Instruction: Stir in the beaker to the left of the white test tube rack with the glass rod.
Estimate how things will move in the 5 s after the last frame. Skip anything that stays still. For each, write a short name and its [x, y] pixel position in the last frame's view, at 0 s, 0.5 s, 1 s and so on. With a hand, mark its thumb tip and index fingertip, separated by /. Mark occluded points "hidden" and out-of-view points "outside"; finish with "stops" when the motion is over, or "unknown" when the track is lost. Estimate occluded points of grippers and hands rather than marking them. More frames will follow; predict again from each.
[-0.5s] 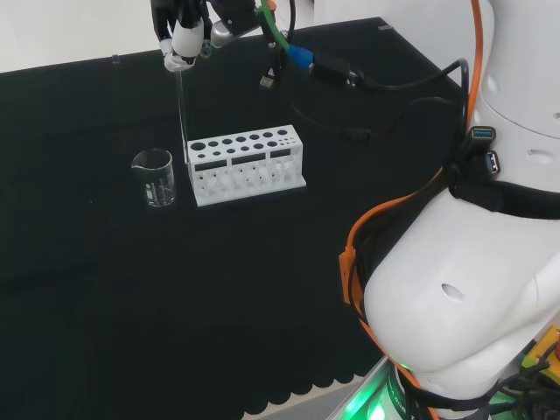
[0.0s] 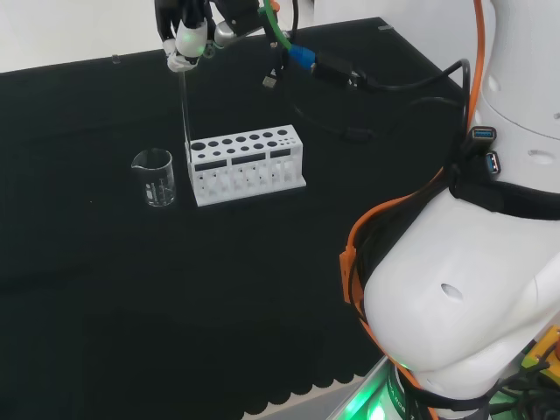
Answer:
glass rod: [185, 112] [174, 102] [162, 93] [145, 96] [137, 110] [145, 119] [154, 127] [153, 134] [148, 134] [159, 140] [148, 144]
five-fingered robot hand: [185, 65]/[175, 61] [173, 54]/[163, 51] [161, 44]/[151, 40] [143, 47]/[133, 44] [134, 62]/[124, 58] [141, 72]/[131, 66] [149, 81]/[139, 76] [148, 89]/[138, 83] [143, 87]/[133, 82] [153, 94]/[143, 89] [143, 98]/[133, 93]

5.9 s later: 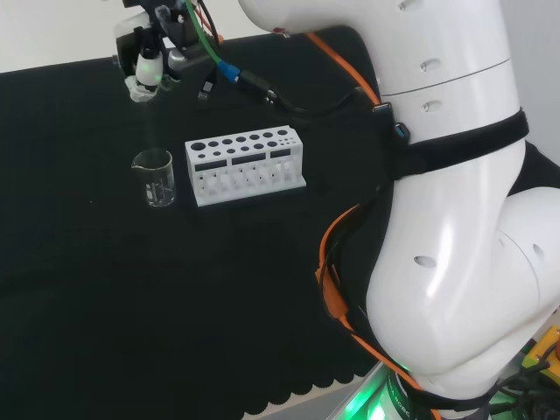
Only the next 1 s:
five-fingered robot hand: [144, 94]/[135, 89] [150, 95]/[141, 90] [156, 95]/[146, 90]

